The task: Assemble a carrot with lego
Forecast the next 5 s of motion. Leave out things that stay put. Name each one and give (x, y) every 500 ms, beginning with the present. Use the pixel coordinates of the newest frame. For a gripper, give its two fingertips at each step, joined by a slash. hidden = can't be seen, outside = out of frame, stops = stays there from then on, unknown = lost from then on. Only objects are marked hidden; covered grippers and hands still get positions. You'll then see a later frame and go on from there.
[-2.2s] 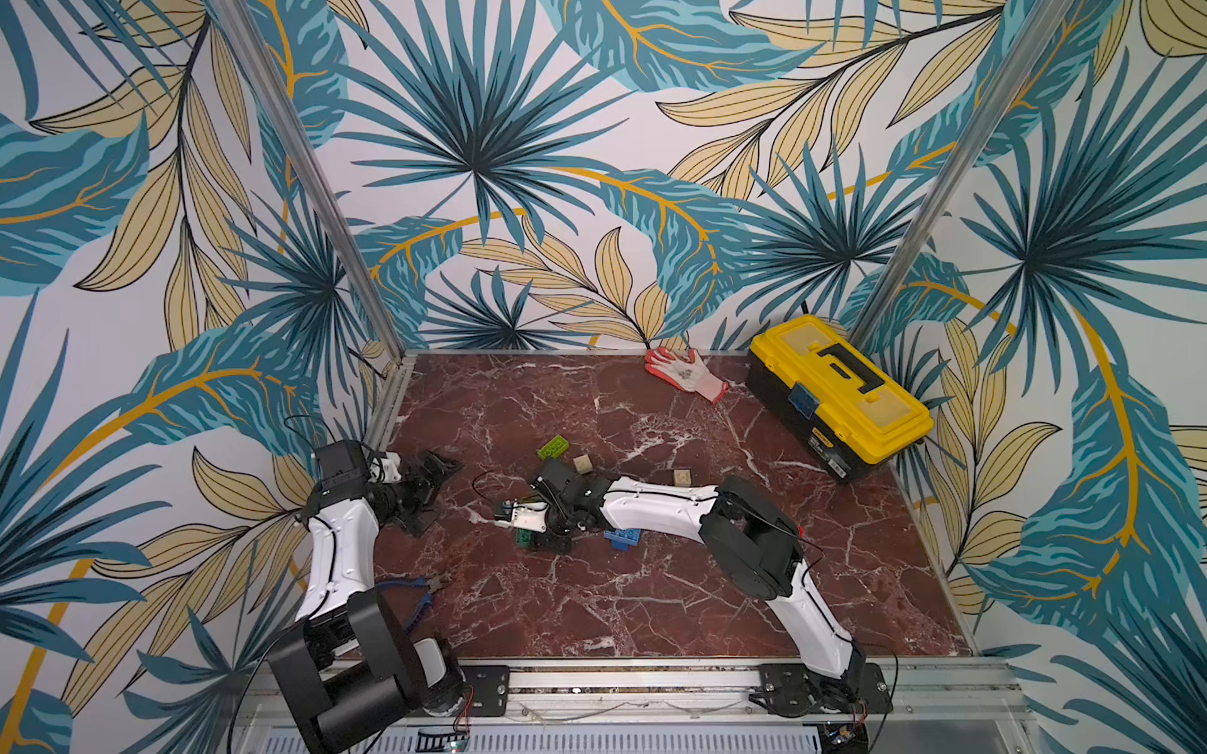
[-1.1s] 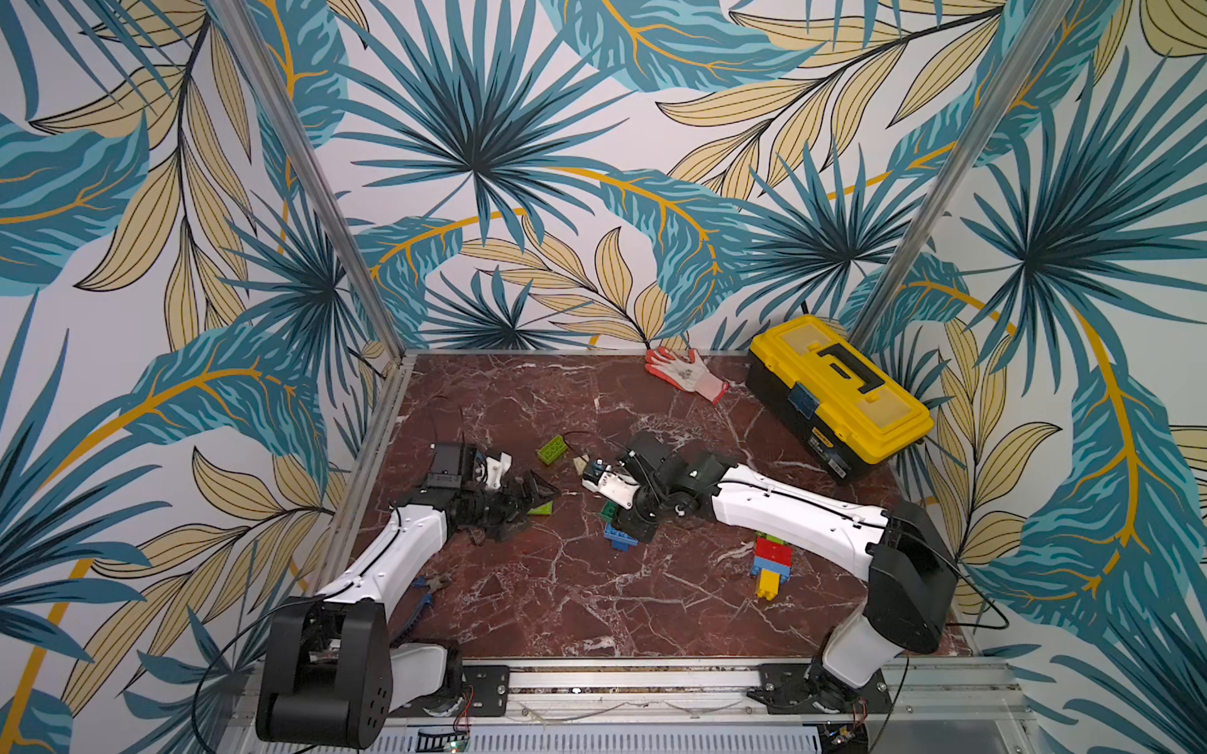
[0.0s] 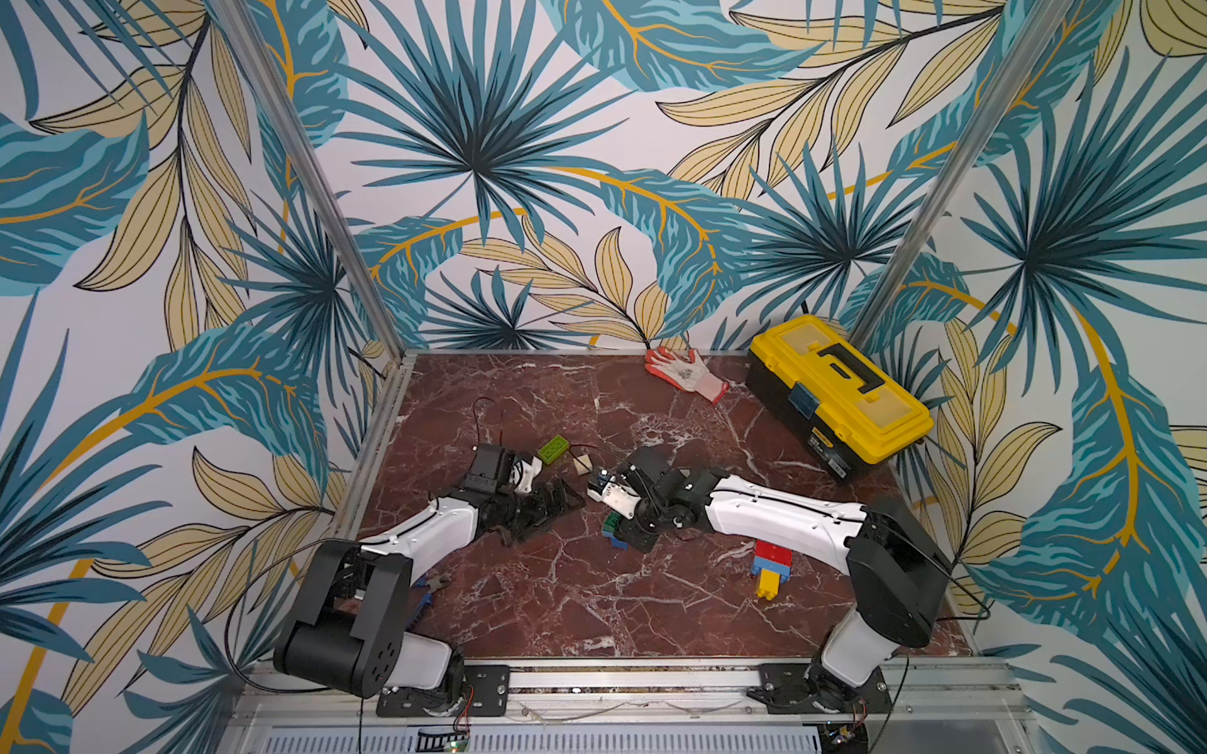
robot's right gripper: (617, 535)/(625, 522) (613, 535)/(620, 522) (625, 532)/(629, 518) (622, 532)/(625, 517) (623, 530)/(625, 516) (620, 528)/(622, 514) (613, 522)/(615, 507) (606, 517)/(612, 505) (621, 521)/(622, 506) (618, 524)/(617, 509) (614, 515)/(612, 501)

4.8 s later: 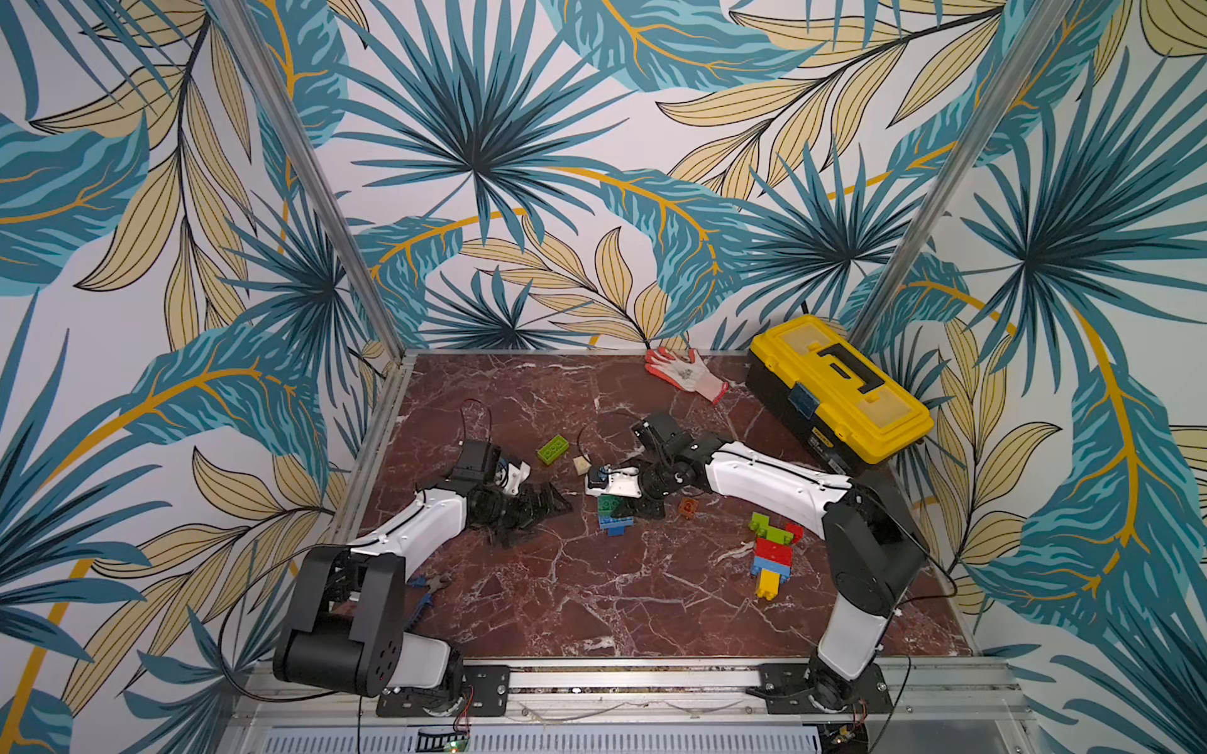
robot's left gripper: (539, 532)/(571, 509) (537, 529)/(568, 505) (535, 528)/(567, 504) (535, 528)/(566, 504) (534, 528)/(566, 504) (524, 526)/(556, 500) (512, 512)/(543, 484) (510, 511)/(540, 482) (509, 510)/(539, 481) (508, 510)/(538, 482) (491, 508)/(521, 476)
robot's right gripper: (613, 514)/(612, 500) (613, 517)/(612, 503) (614, 521)/(612, 506) (612, 518)/(610, 505) (613, 520)/(611, 506) (610, 520)/(612, 507) (593, 528)/(600, 516) (591, 524)/(599, 512) (608, 545)/(619, 527) (601, 550)/(626, 511) (575, 429)/(607, 399)

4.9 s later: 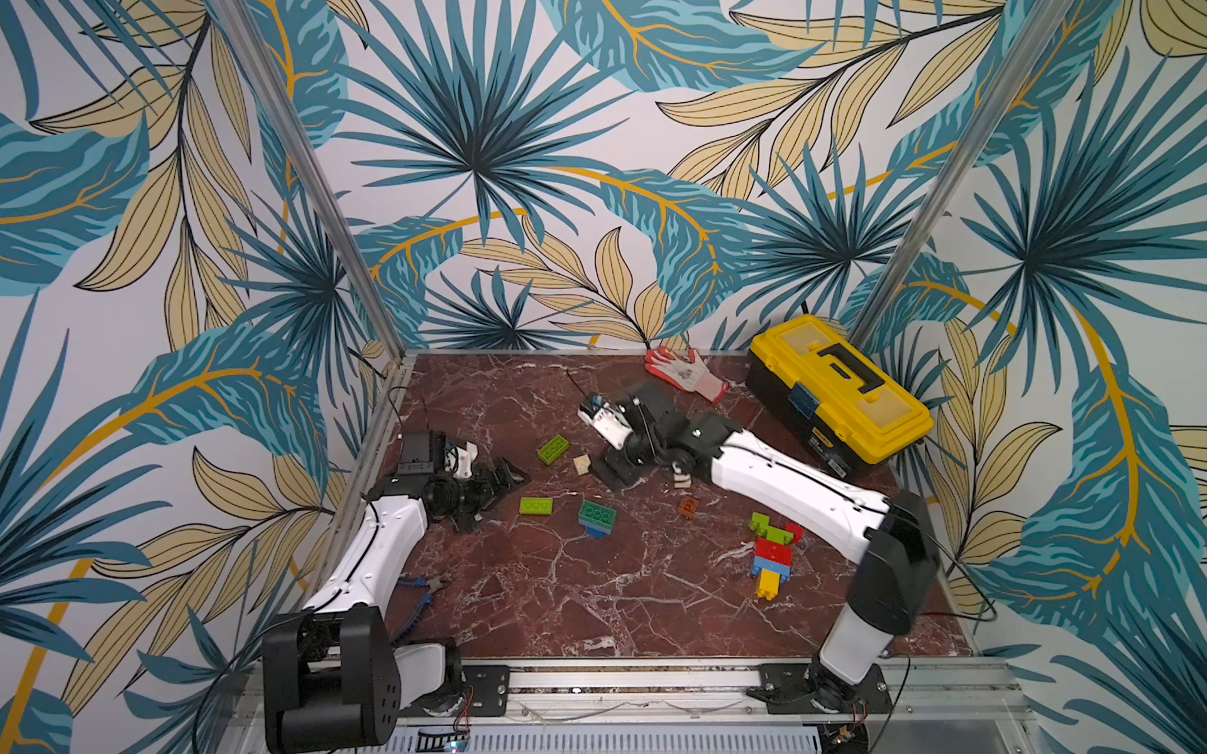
lime green lego brick: (551, 449) (551, 449) (551, 449) (551, 449) (557, 456) (590, 467) (645, 477) (651, 475) (653, 477) hidden hidden
small cream lego brick: (583, 464) (583, 464) (583, 464) (583, 464) (584, 465) (609, 470) (670, 477) stops
robot's left gripper: (499, 509)/(529, 478) (481, 495)/(511, 460) (479, 468)/(511, 435) (491, 451)/(526, 424) (489, 454)/(525, 427) (471, 459)/(507, 428) (474, 465)/(510, 435) (475, 467)/(511, 437) (472, 466)/(507, 435) (480, 465)/(512, 434) (511, 499)/(545, 470)
robot's right gripper: (592, 469)/(622, 434) (545, 432)/(579, 421) (543, 434)/(572, 432) (553, 433)/(577, 430) (554, 447)/(574, 441) (583, 467)/(598, 460) (647, 470)/(662, 463) (642, 477)/(670, 460) (633, 476)/(656, 457) (644, 484)/(654, 476) (637, 474)/(647, 466)

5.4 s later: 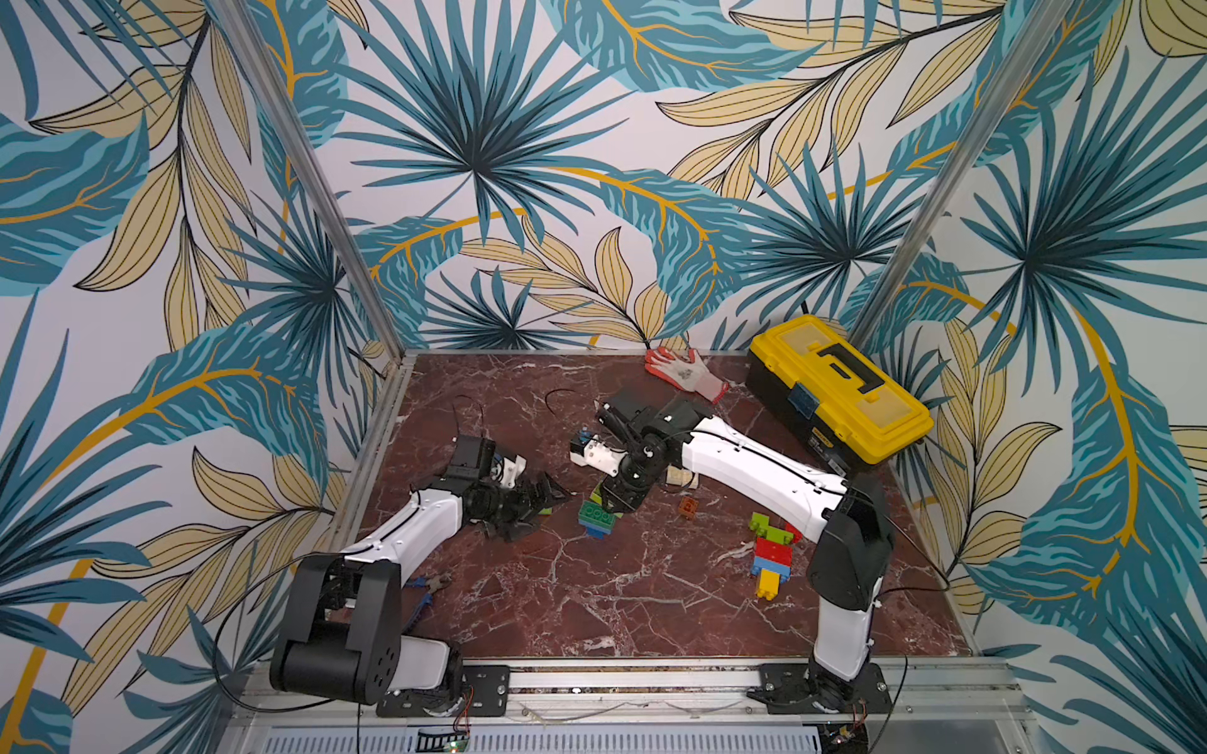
robot's left gripper: (541, 525)/(571, 497) (551, 523)/(577, 499) (551, 527)/(577, 502) (551, 530)/(577, 504) (550, 530)/(577, 505) (548, 530)/(574, 504) (559, 525)/(579, 502) (576, 524)/(589, 509) (561, 530)/(586, 506) (552, 523)/(576, 498) (542, 511)/(567, 486)

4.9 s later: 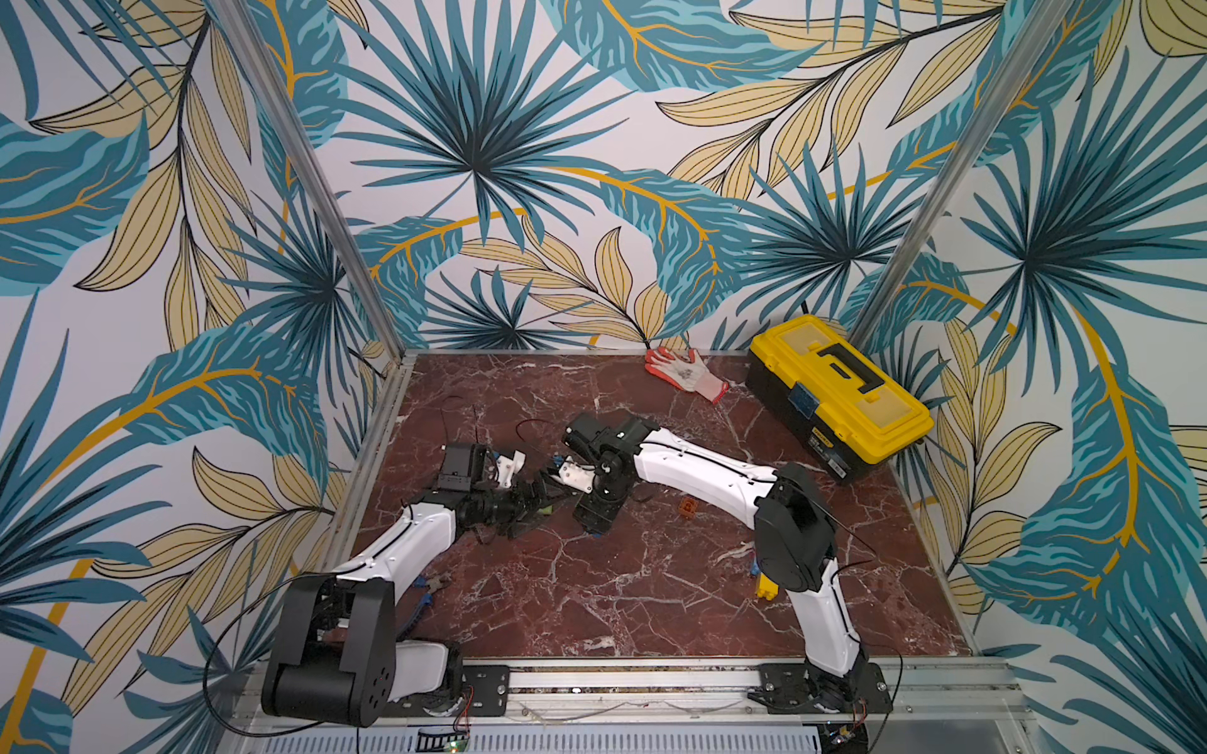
robot's right gripper: (588, 529)/(606, 496) (654, 504)/(683, 473) (674, 524)/(702, 501) (679, 516)/(698, 501) (683, 510)/(693, 502) (630, 480)/(640, 470) (597, 504)/(605, 492) stops

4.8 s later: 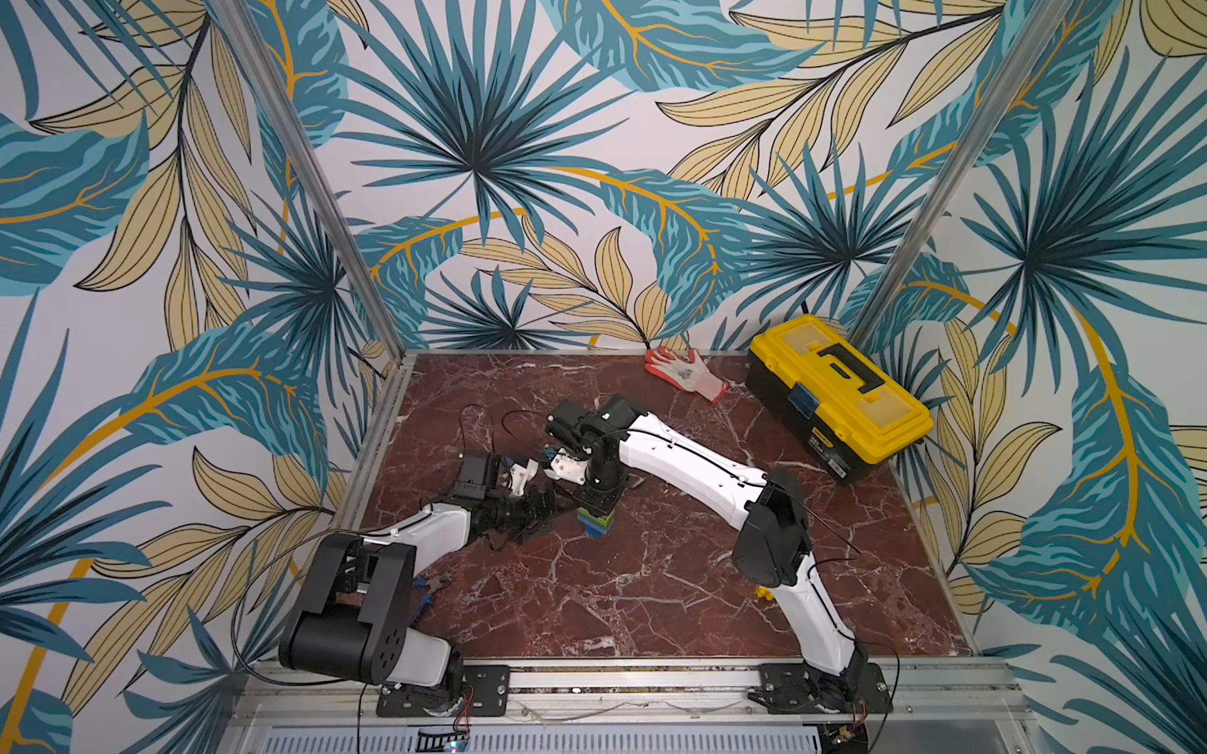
robot's left gripper: (555, 526)/(581, 504) (555, 526)/(581, 504) (555, 526)/(581, 504) (555, 526)/(581, 504) (554, 524)/(580, 502) (541, 499)/(570, 478) (498, 487)/(542, 468) (502, 498)/(545, 488) (510, 502)/(543, 496) (516, 544)/(552, 540) (445, 483)/(482, 453)
robot's right gripper: (595, 514)/(603, 500) (595, 513)/(603, 500) (593, 516)/(601, 503) (593, 520)/(603, 504) (586, 530)/(606, 502) (583, 491)/(613, 454) (633, 486)/(668, 457) (645, 489)/(681, 461) (649, 488)/(685, 461) (652, 498)/(686, 468) (558, 502)/(585, 470)

